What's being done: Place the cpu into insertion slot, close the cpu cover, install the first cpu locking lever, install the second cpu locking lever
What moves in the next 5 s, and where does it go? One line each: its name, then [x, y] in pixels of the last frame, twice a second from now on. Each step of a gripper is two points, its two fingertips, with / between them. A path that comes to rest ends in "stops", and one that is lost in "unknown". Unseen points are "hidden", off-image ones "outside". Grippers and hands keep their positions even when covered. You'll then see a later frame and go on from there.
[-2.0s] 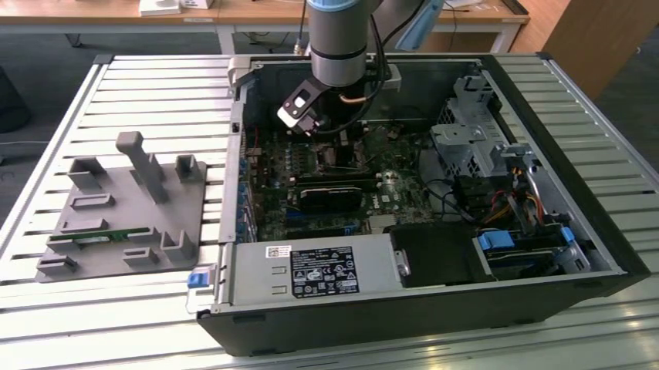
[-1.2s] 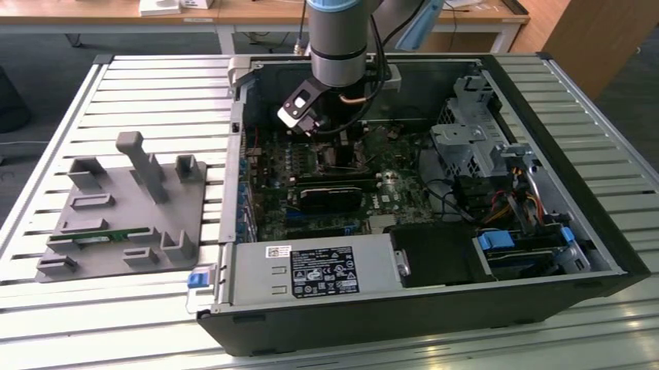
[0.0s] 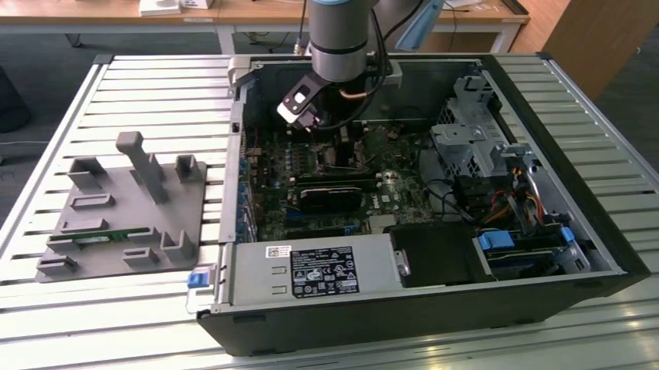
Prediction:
gripper: [341, 172]/[338, 152] [340, 168]/[338, 155] [340, 163]/[339, 159] [339, 161]/[339, 160] [339, 160]/[339, 160] [339, 159]/[339, 159] [339, 157]/[339, 157] [339, 157]/[339, 157] [340, 155]/[340, 155] [340, 152]/[340, 151] [341, 147]/[340, 147]

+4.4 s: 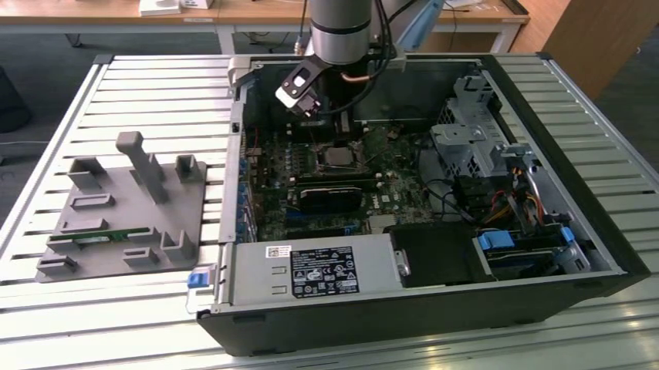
gripper: [340, 152]/[340, 152] [340, 148]/[340, 148] [341, 147]/[341, 147] [341, 150]/[341, 150] [341, 149]/[341, 148] [342, 145]/[342, 145] [343, 146]/[343, 145] [346, 146]/[346, 145] [346, 143]/[346, 143] stops

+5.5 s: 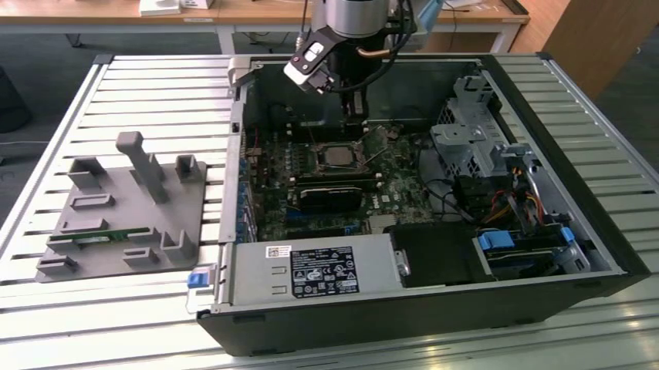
gripper: [350, 139]/[350, 139] [351, 139]/[351, 139] [352, 139]/[352, 139] [353, 139]/[353, 139] [354, 139]/[354, 139] [355, 139]/[355, 138] [357, 139]/[357, 138] [358, 139]/[358, 138] [361, 138]/[361, 138] stops

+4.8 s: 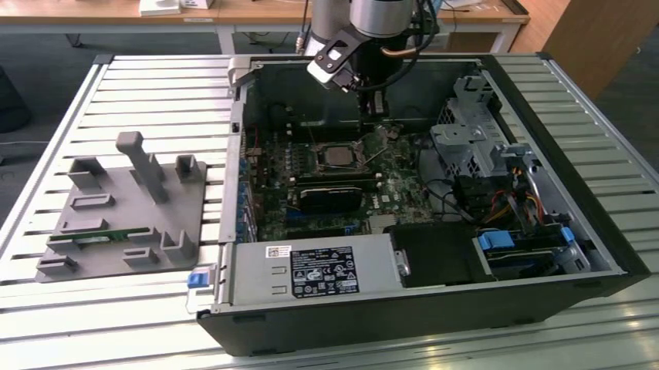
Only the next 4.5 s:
gripper: [365, 138]/[365, 138] [366, 138]/[366, 138] [368, 138]/[368, 138] [369, 138]/[369, 138] [371, 138]/[370, 138] [372, 138]/[372, 137] [375, 138]/[375, 137] [379, 137]/[379, 137] [385, 137]/[385, 136] [386, 136]/[386, 136]

